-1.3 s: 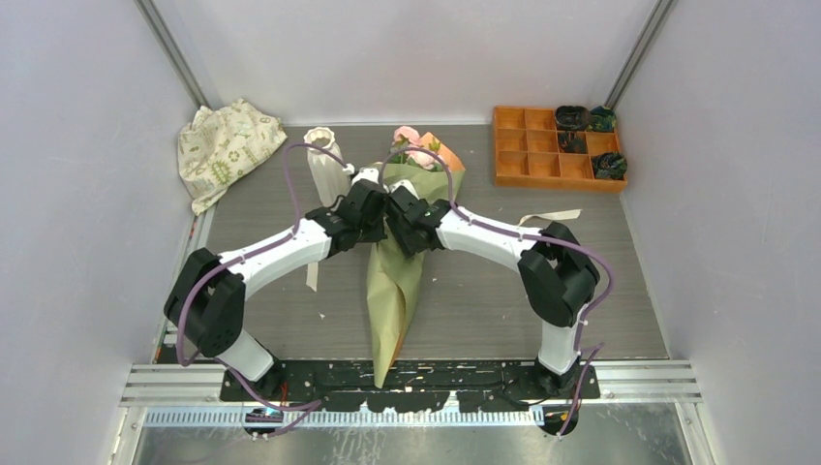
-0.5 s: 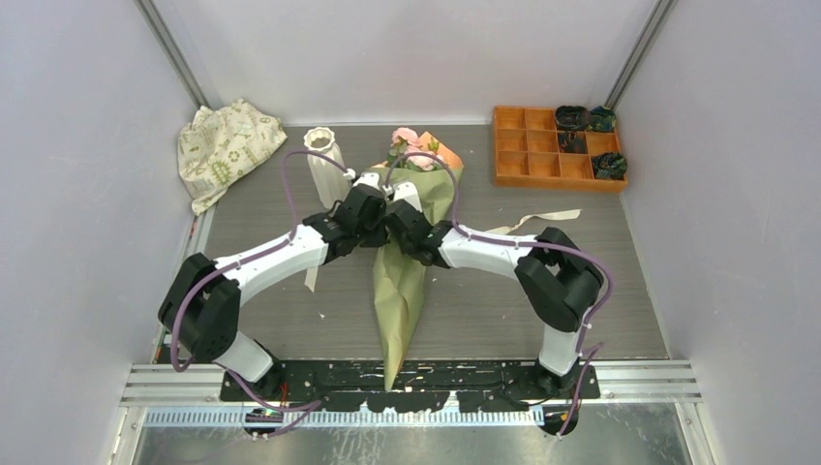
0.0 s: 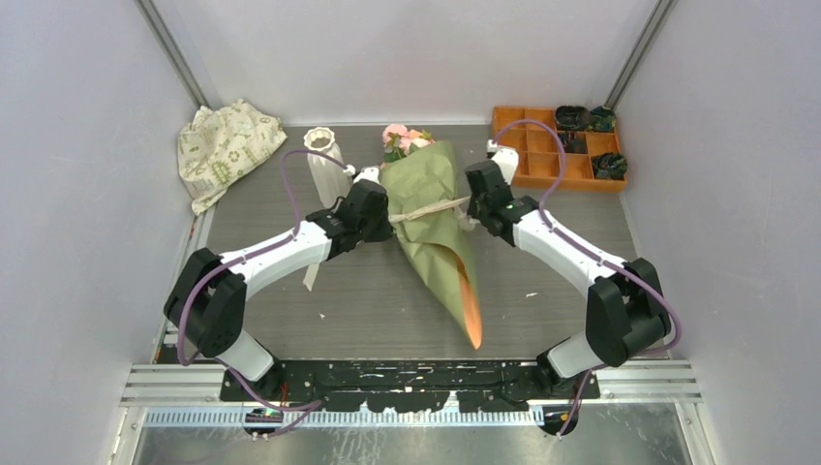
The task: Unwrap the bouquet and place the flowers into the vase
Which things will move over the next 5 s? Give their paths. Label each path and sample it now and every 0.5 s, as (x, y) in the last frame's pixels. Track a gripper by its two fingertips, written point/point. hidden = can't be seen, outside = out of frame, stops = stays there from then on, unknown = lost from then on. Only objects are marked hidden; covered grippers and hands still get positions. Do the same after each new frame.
green and orange wrapping paper: (434, 229) (450, 223) (466, 217) (480, 212) (485, 215) (495, 220) (495, 229) (491, 229) stops
cream ribbon: (385, 229) (413, 234) (441, 240) (464, 243) (469, 235) (490, 224) (490, 217) (496, 233) (499, 227) (504, 235) (509, 242)
cream ribbon: (457, 209) (472, 222) (488, 234) (500, 241) (499, 220) (493, 192) (485, 175) (486, 173) (490, 161) (525, 156) (571, 161)
pink rose stem with two blooms and a bud: (416, 191) (427, 190) (439, 189) (449, 188) (449, 187) (451, 186) (449, 192) stops
pale pink rose stem: (427, 197) (442, 196) (456, 195) (468, 194) (468, 194) (469, 195) (465, 199) stops
pink rose stem: (421, 199) (434, 200) (446, 200) (457, 200) (457, 200) hidden (454, 203) stops
robot's left gripper: (386, 228)/(387, 228) (357, 234)/(358, 234) (377, 237)/(378, 237) (386, 239)/(388, 239) (415, 226)/(416, 226) (465, 200)/(468, 200) (495, 211)/(498, 212) (489, 239)/(492, 240) (489, 256)/(491, 256) (458, 286)/(459, 288) (437, 284)/(440, 287)
robot's right gripper: (483, 203)/(483, 203) (541, 210)/(541, 211) (505, 202)/(531, 215) (488, 232)/(496, 235) (483, 188)/(483, 189) (479, 153)/(480, 154) (478, 130)/(478, 130) (479, 126)/(480, 126) (485, 103)/(487, 105) (544, 61)/(552, 65) (632, 57)/(643, 66)

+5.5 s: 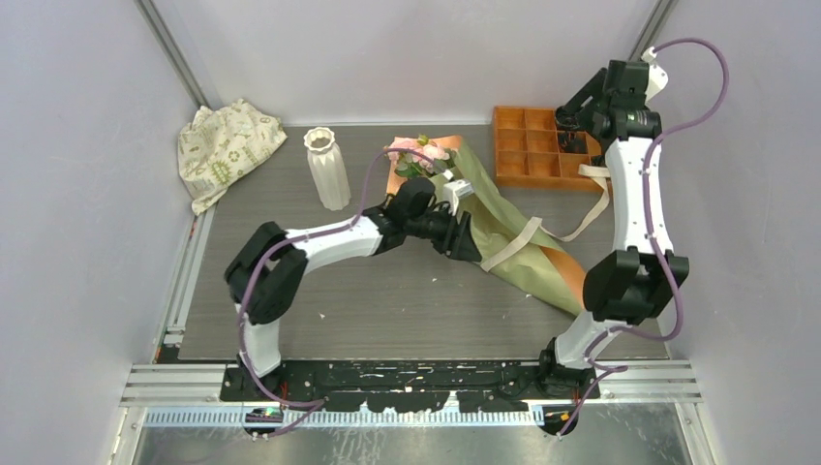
green and orange wrapping paper: (490, 227) (494, 229) (494, 227) (494, 227) (494, 227) (494, 227) (497, 222) (503, 213) (508, 206) (509, 206) (501, 212)
cream ribbon: (512, 244) (512, 245) (514, 245) (515, 246) (516, 247) (521, 253) (503, 267) (461, 286) (428, 301) stops
cream ribbon: (589, 209) (589, 209) (589, 209) (589, 209) (589, 209) (589, 209) (595, 206) (606, 201) (614, 197) stops
robot's left gripper: (472, 251)/(481, 257) (495, 243)/(503, 249) (513, 260)/(520, 268) (503, 250)/(513, 260) (512, 228)/(523, 240) (524, 256)/(532, 264) (490, 275)/(492, 277) (405, 282)/(408, 285) (336, 260)/(354, 263) (334, 255)/(352, 257) (327, 235)/(346, 237)
robot's right gripper: (574, 109)/(599, 131) (573, 103)/(597, 128) (565, 115)/(589, 138) (561, 121)/(585, 143) (558, 123)/(582, 145) (557, 126)/(581, 148) (541, 138)/(564, 158) (475, 163)/(502, 175) (475, 185)/(506, 197) (480, 195)/(512, 205) (450, 226)/(451, 226)

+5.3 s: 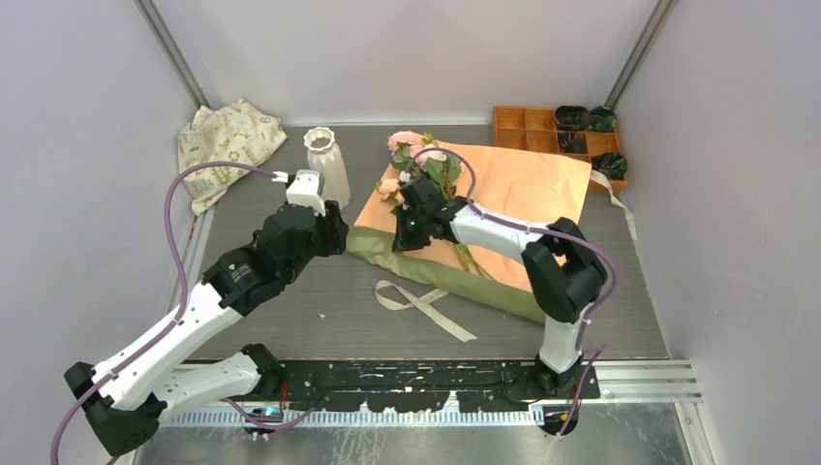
green and orange wrapping paper: (482, 225) (478, 239) (461, 250) stops
pale pink rose stem: (446, 211) (446, 212) (446, 212) (446, 212) (446, 212) (446, 212) (447, 212) (448, 210) (450, 208) (467, 179) (472, 203)
light pink rose stem: (452, 215) (450, 216) (450, 216) (450, 216) (450, 216) (450, 216) (450, 215) (447, 213) (444, 211) (432, 179) (438, 213)
robot's left gripper: (326, 224)/(346, 225) (329, 218)/(350, 219) (387, 195)/(406, 198) (419, 233)/(434, 238) (398, 263)/(410, 267) (367, 234)/(384, 237) (328, 213)/(349, 213) (315, 198)/(338, 198) (315, 191)/(340, 190) (313, 182)/(340, 180) (283, 151)/(312, 142)
robot's right gripper: (396, 248)/(396, 248) (389, 242)/(410, 241) (467, 183)/(512, 185) (482, 153)/(531, 159) (467, 164)/(505, 168) (442, 191)/(461, 193) (430, 190)/(447, 191) (435, 191)/(441, 191) (444, 178)/(444, 178) (455, 130)/(456, 130) (453, 146)/(459, 147)

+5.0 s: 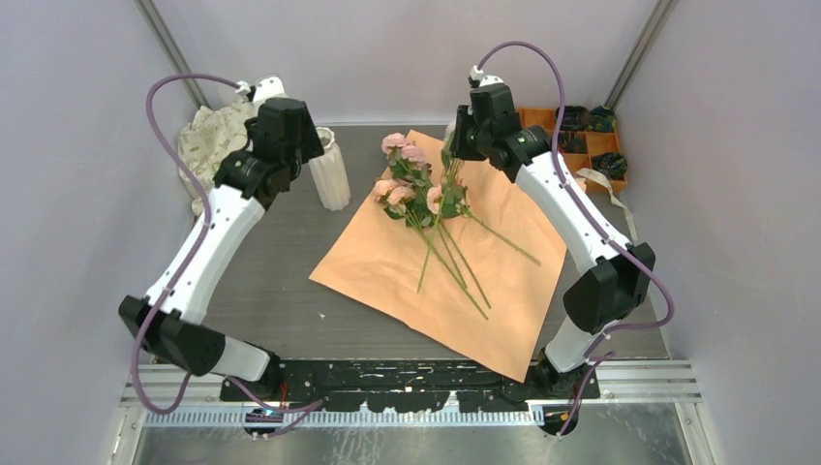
pale pink rose stem: (472, 206) (475, 250) stops
light pink rose stem: (439, 216) (449, 236) stops
pink rose stem: (435, 212) (435, 212) (435, 212) (435, 212) (435, 212) (436, 218) (444, 224) (450, 231) (446, 239) stops
robot's left gripper: (283, 149)/(311, 139) (263, 147)/(283, 135) (271, 152)/(289, 140) (252, 143)/(271, 130) (270, 148)/(290, 137) (287, 141)/(309, 133) (334, 139)/(354, 136) (353, 146)/(373, 143) stops
robot's right gripper: (451, 147)/(460, 148) (445, 155)/(463, 156) (442, 163)/(459, 163) (410, 179)/(421, 178) (421, 196)/(429, 195) (428, 185)/(428, 185) (429, 136)/(430, 135) (432, 198)/(445, 196) (440, 221)/(447, 220) (437, 235)/(444, 234) (442, 232)/(443, 232)

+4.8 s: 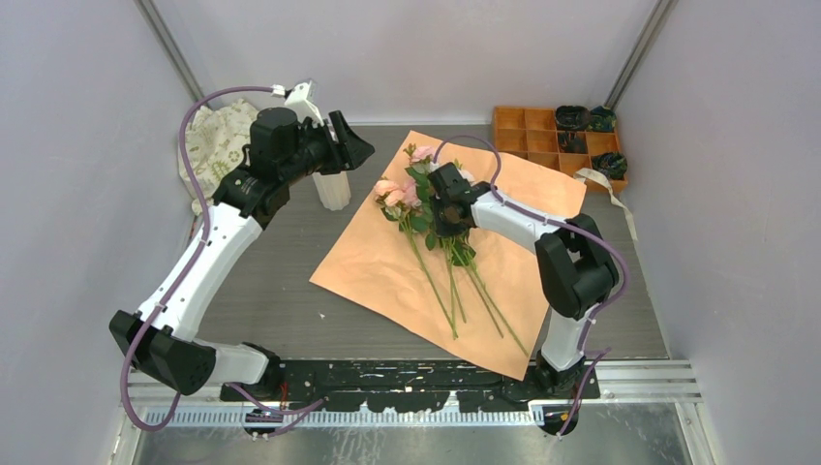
pink rose stem with two blooms and a bud: (434, 216) (441, 154) (432, 131) (420, 126) (389, 102) (350, 71) (312, 40) (306, 54) (310, 84) (311, 108) (302, 103)
robot's left gripper: (352, 151)/(372, 148) (365, 145)/(384, 144) (423, 138)/(435, 148) (430, 136)/(434, 139) (386, 106)/(389, 107) (305, 39)/(310, 40) (295, 15)/(299, 16) (275, 27)/(279, 27) (290, 67)/(294, 67) (299, 109)/(318, 106) (292, 135)/(316, 128)
robot's right gripper: (441, 235)/(442, 235) (444, 196)/(445, 196) (427, 190)/(428, 190) (415, 188)/(416, 188) (406, 193)/(436, 184) (411, 196)/(442, 189) (412, 195)/(444, 188) (411, 198)/(443, 190) (407, 204)/(439, 198) (403, 219)/(434, 214) (403, 228)/(431, 225)

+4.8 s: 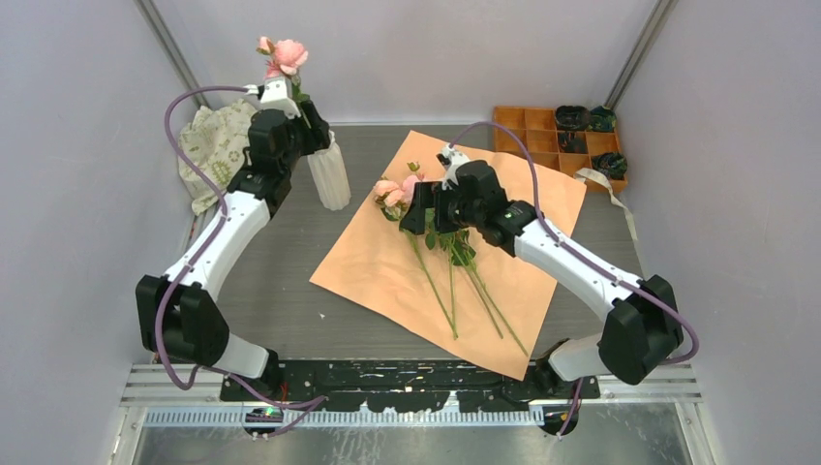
peach rose stem: (413, 241) (413, 241) (415, 240) (404, 221) (399, 157) (389, 152) (387, 160) (352, 121) (311, 77) (291, 42) (301, 32)
robot's left gripper: (300, 128)/(324, 123) (283, 141)/(304, 134) (259, 144)/(280, 138) (291, 151)/(310, 147) (351, 157)/(368, 157) (384, 164)/(403, 169) (385, 154)/(389, 155) (375, 141)/(377, 141) (321, 82)/(324, 82) (294, 28)/(297, 28) (287, 15)/(291, 15)
robot's right gripper: (402, 224)/(433, 219) (408, 244)/(427, 242) (418, 260)/(424, 259) (415, 255)/(416, 255) (405, 197)/(406, 196) (396, 200)/(396, 199) (391, 213)/(392, 213) (384, 217)/(410, 205) (393, 217)/(423, 205) stops

